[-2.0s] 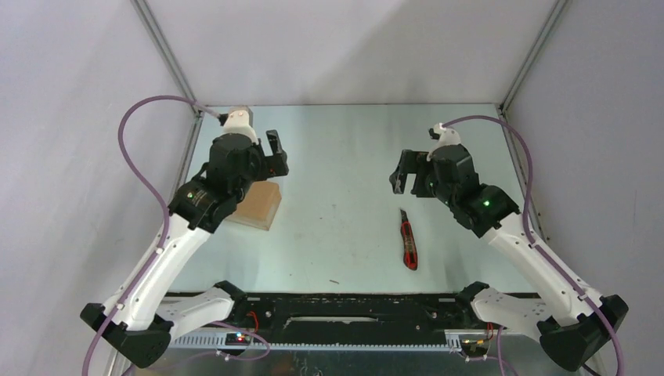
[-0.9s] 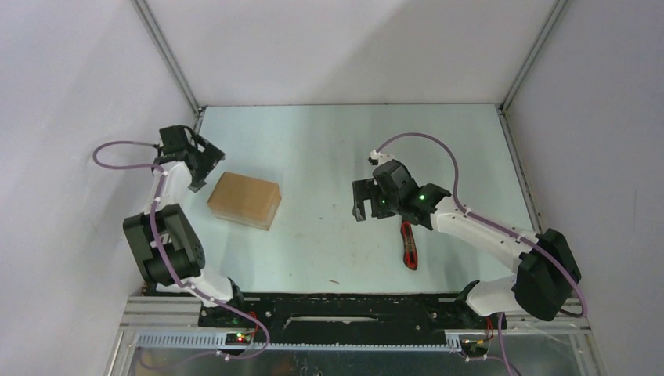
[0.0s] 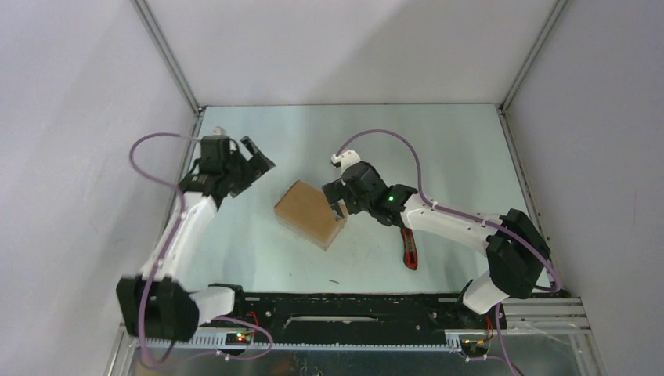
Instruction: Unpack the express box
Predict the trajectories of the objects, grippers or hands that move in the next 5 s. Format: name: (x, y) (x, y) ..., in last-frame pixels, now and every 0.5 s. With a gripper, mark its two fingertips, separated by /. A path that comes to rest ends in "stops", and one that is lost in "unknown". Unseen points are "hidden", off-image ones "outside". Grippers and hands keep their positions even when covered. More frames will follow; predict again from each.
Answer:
red and black utility knife: (409, 240) (409, 240) (409, 240) (409, 240) (409, 240) (409, 240) (408, 239) (406, 237) (404, 235) (386, 218) (361, 193)
robot's left gripper: (252, 183)/(274, 165) (264, 219)/(284, 203) (274, 218)/(293, 203) (270, 220)/(290, 204) (271, 218)/(291, 203) (266, 202)/(291, 187) (261, 180)/(287, 167) (273, 178)/(300, 169) (279, 181)/(306, 174) (313, 169)/(334, 164) (337, 179)/(355, 175)
robot's right gripper: (333, 206)/(359, 191) (346, 200)/(355, 195) (352, 203)/(363, 199) (342, 207)/(359, 199) (342, 193)/(356, 188) (339, 201)/(351, 197) (347, 201)/(367, 198) (389, 218)/(416, 221) (404, 250)/(415, 251) (383, 213)/(391, 212) (364, 205)/(372, 200)

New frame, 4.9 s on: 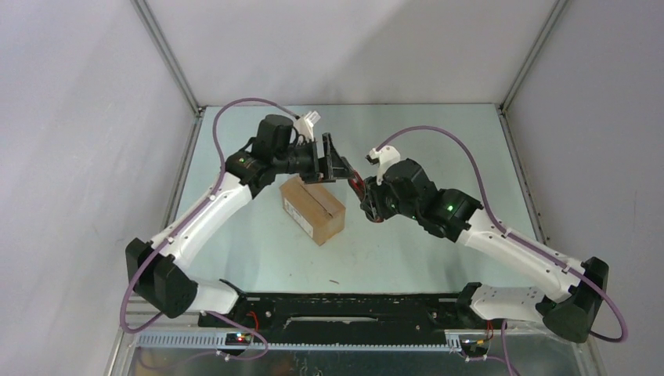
brown cardboard box: (312, 208) (312, 208) (312, 208) (312, 208) (312, 208) (312, 208) (312, 208) (312, 208) (312, 208) (324, 211) (335, 215)
red and black utility knife: (361, 192) (364, 196) (365, 193) (364, 183) (362, 173) (374, 169) (378, 173) (356, 183) (345, 176) (347, 179) (348, 182)
robot's left gripper: (336, 178)/(354, 175) (357, 174)/(358, 174) (359, 162)/(359, 162) (353, 150)/(354, 150) (350, 148)/(350, 148) (335, 166)/(345, 155) (285, 163)/(309, 155) (258, 171)/(281, 157) (274, 189)/(289, 174) (300, 189)/(314, 178) (297, 193)/(311, 182)
robot's right gripper: (364, 204)/(373, 199) (363, 208)/(371, 202) (363, 200)/(382, 192) (368, 187)/(378, 187) (373, 180)/(377, 181) (382, 182)/(385, 183) (392, 183)/(396, 181) (363, 186)/(366, 183) (343, 178)/(347, 175) (348, 177)/(352, 174) (351, 186)/(355, 183)

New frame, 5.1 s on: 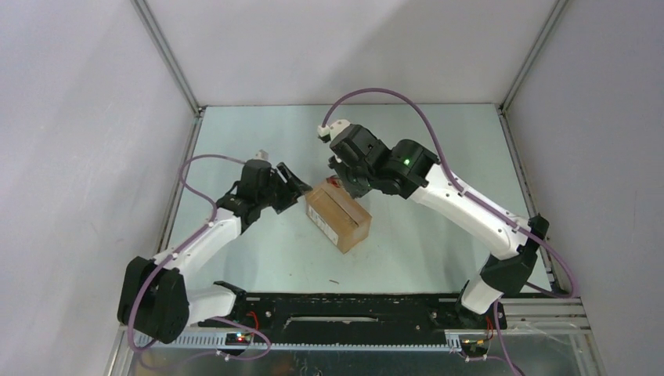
robot's left gripper: (297, 199)/(310, 188) (302, 203)/(314, 192) (302, 203)/(314, 192) (303, 202)/(314, 192) (304, 202)/(315, 192) (304, 203)/(315, 193) (304, 205)/(317, 192) (311, 199)/(318, 191) stops
robot's right gripper: (349, 186)/(352, 183) (339, 190)/(343, 187) (340, 187)/(344, 184) (339, 188)/(343, 185) (341, 190)/(344, 187) (340, 193)/(344, 190) (341, 194)/(345, 192) (340, 196)/(344, 193) (342, 199)/(346, 196) (345, 206)/(349, 203) (349, 210)/(352, 207)

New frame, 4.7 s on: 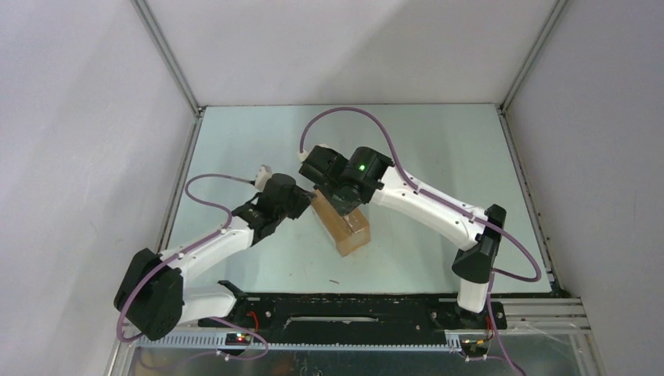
brown cardboard box: (341, 220) (341, 222) (341, 224) (341, 226) (341, 226) (341, 226) (341, 227) (340, 232) stops
red and black utility knife: hidden hidden hidden hidden hidden (344, 209) (344, 209) (347, 216) (349, 222) (351, 223) (356, 227)
robot's left gripper: (308, 200)/(313, 194) (305, 199)/(308, 195) (299, 204)/(316, 183) (306, 218)/(326, 197) (312, 219)/(329, 203) (316, 214)/(323, 207) (315, 208)/(320, 203) (305, 215)/(328, 194) (308, 221)/(331, 201) stops
robot's right gripper: (346, 207)/(349, 204) (351, 213)/(354, 210) (356, 217)/(359, 214) (354, 218)/(357, 215) (353, 218)/(357, 214) (354, 219)/(357, 216) (357, 220)/(361, 216) (356, 227)/(359, 224) (357, 229)/(360, 225) (362, 228)/(365, 225) (367, 234)/(370, 230)

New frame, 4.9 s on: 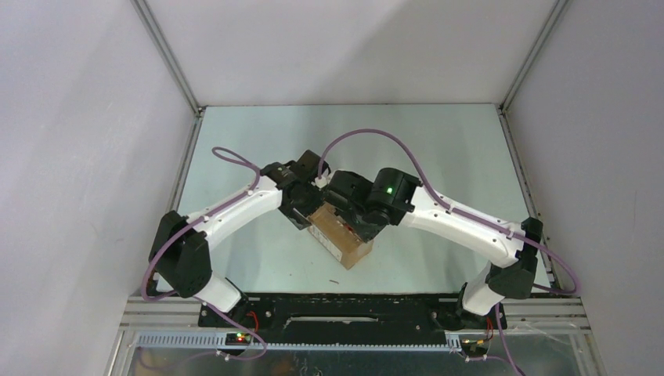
red and black utility knife: (355, 226) (363, 230) (371, 232) (379, 235) (382, 237) (388, 240) (392, 243) (396, 245) (404, 247) (400, 229) (396, 211)
robot's left gripper: (310, 222)/(331, 199) (310, 222)/(331, 199) (311, 222)/(331, 199) (311, 222)/(332, 199) (312, 222)/(332, 199) (312, 222)/(332, 199) (312, 222)/(332, 199) (310, 221)/(332, 199) (309, 218)/(331, 198) (303, 209)/(329, 193) (276, 243)/(300, 231)
robot's right gripper: (366, 233)/(369, 230) (373, 236)/(376, 232) (378, 238)/(382, 235) (384, 241)/(388, 238) (387, 244)/(391, 241) (395, 249)/(399, 246) (401, 253)/(405, 250) (407, 257)/(411, 254) (419, 262)/(423, 259) (428, 247)/(432, 244) (399, 221)/(403, 219)

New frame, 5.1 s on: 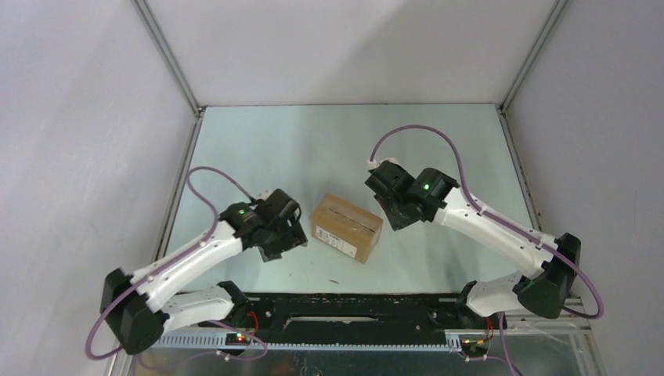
brown cardboard box: (347, 227) (341, 218) (336, 207) (337, 208) (337, 208) (332, 198) (316, 200) (313, 202) (309, 205) (307, 210) (307, 211)
red and black utility knife: hidden (381, 233) (381, 220) hidden hidden hidden hidden hidden hidden hidden (337, 212)
robot's left gripper: (281, 254)/(304, 243) (303, 203)/(326, 192) (296, 183)/(323, 171) (296, 232)/(325, 224) (319, 248)/(349, 241) (300, 239)/(328, 227) (273, 228)/(299, 212) (262, 226)/(289, 209) (267, 211)/(289, 189) (283, 206)/(305, 187) (279, 210)/(303, 191)
robot's right gripper: (397, 222)/(401, 220) (384, 247)/(388, 245) (383, 228)/(387, 226) (396, 187)/(400, 185) (365, 144)/(369, 143) (363, 178)/(367, 176) (366, 206)/(370, 204) (374, 204)/(378, 201) (355, 209)/(358, 207) (363, 218)/(366, 215) (349, 215)/(353, 212)

